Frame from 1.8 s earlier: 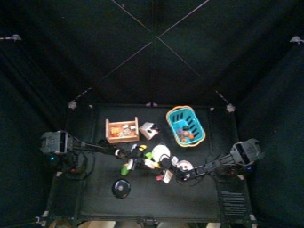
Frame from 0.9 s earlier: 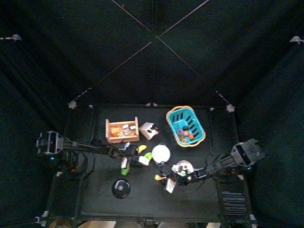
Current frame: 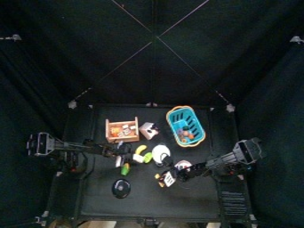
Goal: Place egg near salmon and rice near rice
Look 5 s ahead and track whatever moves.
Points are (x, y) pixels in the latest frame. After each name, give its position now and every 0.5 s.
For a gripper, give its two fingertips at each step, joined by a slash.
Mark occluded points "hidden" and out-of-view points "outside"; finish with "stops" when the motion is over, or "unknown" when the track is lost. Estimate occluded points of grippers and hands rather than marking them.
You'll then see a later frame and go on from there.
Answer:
robot's right gripper: (157, 180)/(160, 176) (159, 178)/(163, 176) (160, 180)/(164, 178) (162, 176)/(165, 175) (162, 175)/(165, 173) (162, 173)/(165, 172) (160, 174)/(163, 172) (161, 180)/(162, 175) (161, 184)/(161, 178) (160, 184)/(161, 175) (155, 182)/(158, 176)

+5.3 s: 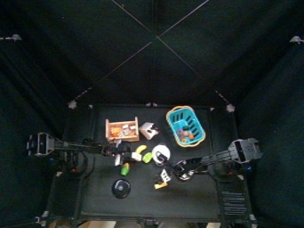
white rice block: (136, 157) (136, 157) (136, 157) (136, 157) (136, 156) (136, 155) (136, 155) (136, 155) (134, 155) (128, 155) (122, 157)
robot's left gripper: (135, 152)/(134, 160) (135, 152)/(134, 160) (134, 152)/(133, 161) (134, 152)/(133, 160) (134, 152)/(133, 160) (135, 151)/(134, 159) (135, 150)/(134, 159) (135, 150)/(134, 159) (132, 151)/(132, 159) (126, 149)/(126, 158) (119, 155)/(120, 163)
robot's right gripper: (151, 182)/(155, 179) (153, 178)/(157, 175) (150, 177)/(154, 171) (153, 178)/(158, 176) (154, 176)/(159, 175) (157, 173)/(161, 173) (157, 171)/(162, 171) (165, 169)/(171, 168) (162, 174)/(166, 167) (160, 171)/(163, 163) (159, 170)/(162, 162)

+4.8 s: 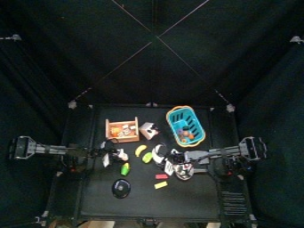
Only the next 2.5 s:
white rice block: (123, 157) (120, 157) (118, 158) stops
robot's left gripper: (121, 153)/(122, 161) (116, 155)/(118, 162) (115, 156)/(117, 164) (114, 156)/(116, 164) (116, 155)/(118, 164) (117, 154)/(119, 163)

